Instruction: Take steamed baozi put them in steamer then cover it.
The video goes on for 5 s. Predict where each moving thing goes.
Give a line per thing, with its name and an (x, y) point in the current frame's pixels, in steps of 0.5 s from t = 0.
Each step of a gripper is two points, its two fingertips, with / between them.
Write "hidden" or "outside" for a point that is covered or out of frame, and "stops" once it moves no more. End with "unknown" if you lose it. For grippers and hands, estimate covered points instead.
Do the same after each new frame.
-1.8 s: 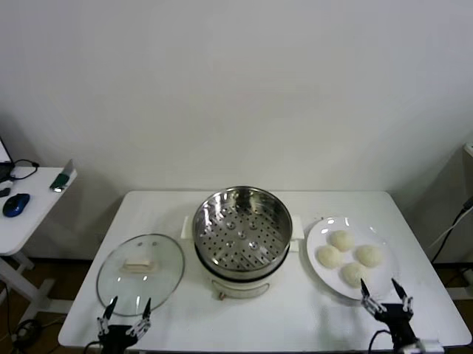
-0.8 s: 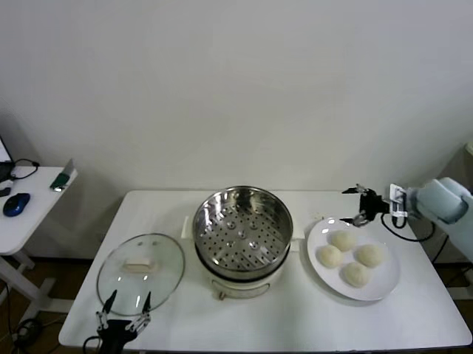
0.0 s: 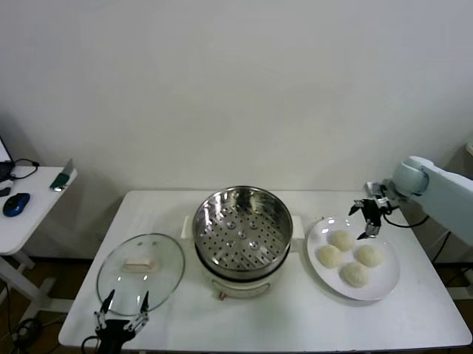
white baozi: (341, 240) (341, 240) (341, 239) (342, 229) (310, 185) (272, 197) (253, 210) (243, 212) stops
robot's left gripper: (116, 288)/(149, 289) (117, 290)/(150, 292) (118, 291)/(151, 292) (119, 290)/(152, 292) (120, 288)/(153, 290) (120, 285)/(153, 286) (120, 284)/(153, 285) (120, 282)/(153, 284) stops
robot's right gripper: (351, 220)/(359, 244) (344, 227)/(351, 250) (344, 233)/(348, 248) (343, 218)/(347, 231) (296, 171)/(308, 183) (258, 200)/(275, 206) (245, 210)/(261, 212) (236, 211)/(252, 213) (235, 212)/(254, 214) (234, 204)/(261, 209) (288, 176)/(312, 195)

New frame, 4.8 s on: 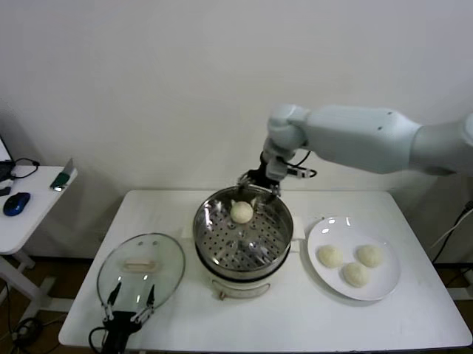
white baozi: (329, 257) (329, 257) (329, 257) (329, 257) (329, 257) (328, 256) (329, 245) (306, 225) (267, 203) (236, 218) (222, 228)
robot's right gripper: (257, 186)/(284, 198) (324, 192)/(340, 218) (346, 224)/(356, 251) (339, 239)/(347, 265) (330, 240)/(336, 265) (332, 247)/(337, 266) (332, 238)/(337, 257) (321, 192)/(328, 211) (263, 189)/(268, 210) (233, 214)/(239, 235) (222, 218)/(228, 237)

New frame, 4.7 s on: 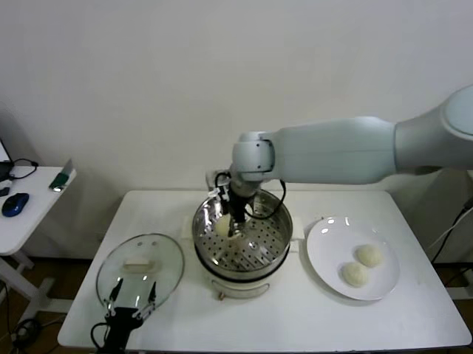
white baozi: (356, 274) (356, 274) (356, 274) (356, 274) (356, 274) (356, 274) (356, 274) (354, 273) (352, 260) (328, 251) (288, 251)
robot's right gripper: (227, 216)/(233, 237) (221, 220)/(227, 240) (220, 215)/(227, 241) (261, 195)/(271, 221) (346, 215)/(359, 243) (360, 252)/(372, 281) (356, 259)/(365, 287) (354, 264)/(361, 287) (354, 257)/(361, 278) (314, 199)/(329, 217) (253, 221)/(275, 230)

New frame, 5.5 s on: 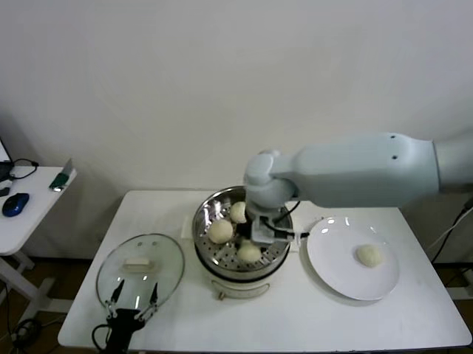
white baozi: (249, 251) (245, 255) (242, 258) stops
white baozi: (369, 255) (369, 255) (369, 255) (369, 255) (369, 255) (369, 255) (369, 255) (369, 255) (368, 255) (367, 252) (353, 206)
robot's right gripper: (241, 250)/(263, 253) (234, 261)/(257, 262) (230, 254)/(261, 256) (265, 205)/(294, 217) (346, 194)/(366, 219) (374, 223)/(388, 249) (373, 240)/(384, 265) (371, 243)/(380, 268) (371, 245)/(378, 265) (370, 244)/(376, 262) (352, 195)/(358, 214)

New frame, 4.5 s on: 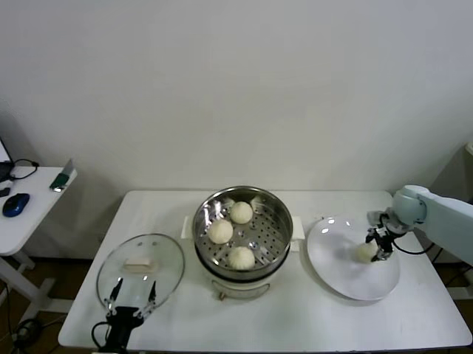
white baozi: (367, 252) (353, 206) (297, 189) (271, 216) (268, 232) stops
robot's left gripper: (124, 277)/(156, 279) (126, 274)/(158, 277) (127, 274)/(159, 277) (126, 273)/(158, 276) (126, 273)/(158, 275) (126, 272)/(158, 274) (126, 271)/(158, 274) (121, 265)/(153, 267) (115, 254)/(148, 258) (111, 255)/(145, 259) (99, 255)/(132, 265)
robot's right gripper: (370, 244)/(376, 262) (352, 195)/(358, 214) (297, 182)/(302, 203) (274, 209)/(279, 230) (272, 222)/(276, 243) (270, 221)/(276, 248) (260, 196)/(261, 224) (267, 137)/(251, 161) (333, 147)/(308, 162) (370, 202)/(341, 209) (373, 253)/(343, 257)

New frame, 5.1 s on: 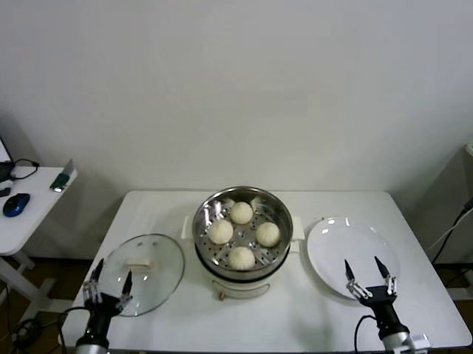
glass lid with cream handle: (140, 274) (140, 274) (140, 274) (140, 274) (140, 274) (138, 273) (122, 252) (129, 222) (185, 220) (233, 223) (252, 226)
robot's left gripper: (104, 256)/(133, 268) (119, 259)/(132, 273) (126, 252)/(134, 267) (130, 244)/(137, 259) (133, 245)/(138, 256) (135, 249)/(136, 251) (119, 231)/(120, 233) (111, 193)/(113, 195) (170, 186)/(172, 188) (231, 193)/(232, 195) (249, 196)/(249, 198)
robot's right gripper: (372, 259)/(342, 263) (370, 276)/(339, 279) (370, 284)/(339, 286) (372, 289)/(341, 291) (372, 291)/(341, 292) (373, 290)/(341, 291) (373, 289)/(341, 290) (372, 286)/(341, 288) (373, 283)/(341, 284) stops

